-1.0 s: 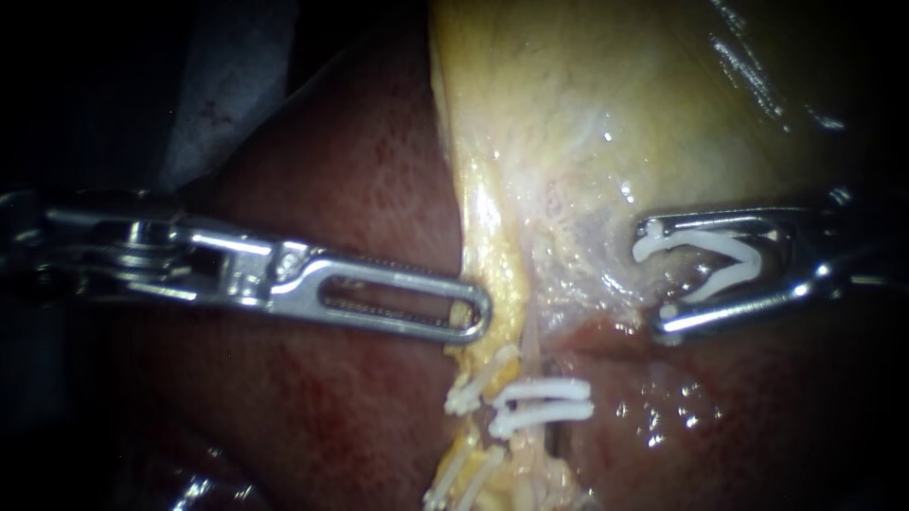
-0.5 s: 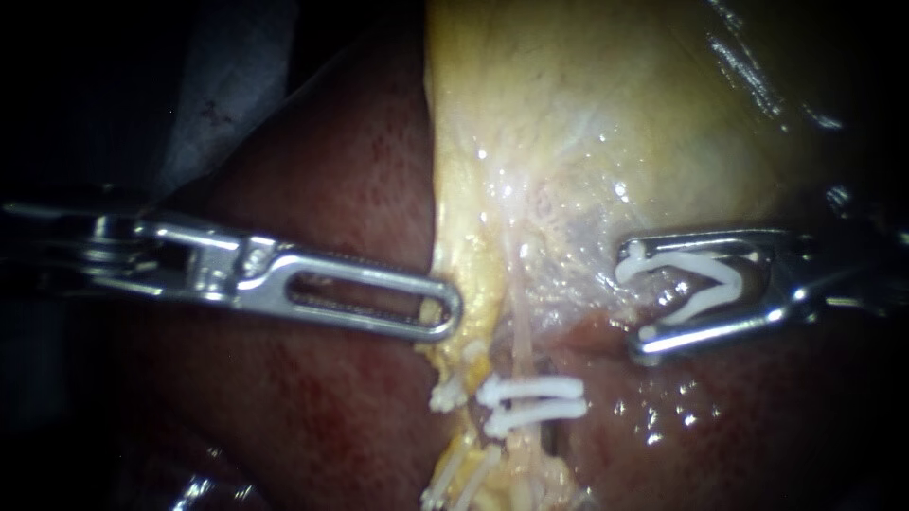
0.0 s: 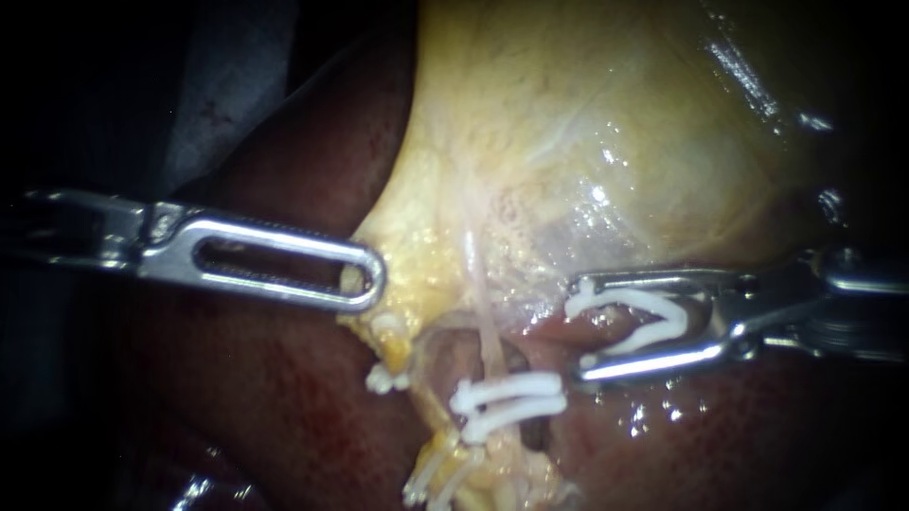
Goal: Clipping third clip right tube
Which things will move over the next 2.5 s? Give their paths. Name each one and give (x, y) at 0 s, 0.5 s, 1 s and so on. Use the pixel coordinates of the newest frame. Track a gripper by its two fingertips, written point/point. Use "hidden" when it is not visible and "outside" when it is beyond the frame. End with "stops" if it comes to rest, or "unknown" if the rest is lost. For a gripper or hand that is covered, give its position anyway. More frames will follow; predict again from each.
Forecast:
white surgical clip: (632, 322) (578, 343) (548, 339) (522, 339) (495, 343) (494, 325)
yellow-green gallbladder: (602, 156) (598, 156) (592, 152) (586, 149) stops
left gripper: (384, 281)/(375, 275) (388, 291)/(379, 284) (391, 297)/(382, 290) stops
right gripper: (571, 285)/(579, 373) (520, 309)/(516, 389) (493, 311)/(496, 382) (468, 309)/(470, 380) (441, 317)/(443, 383) (439, 302)/(440, 363)

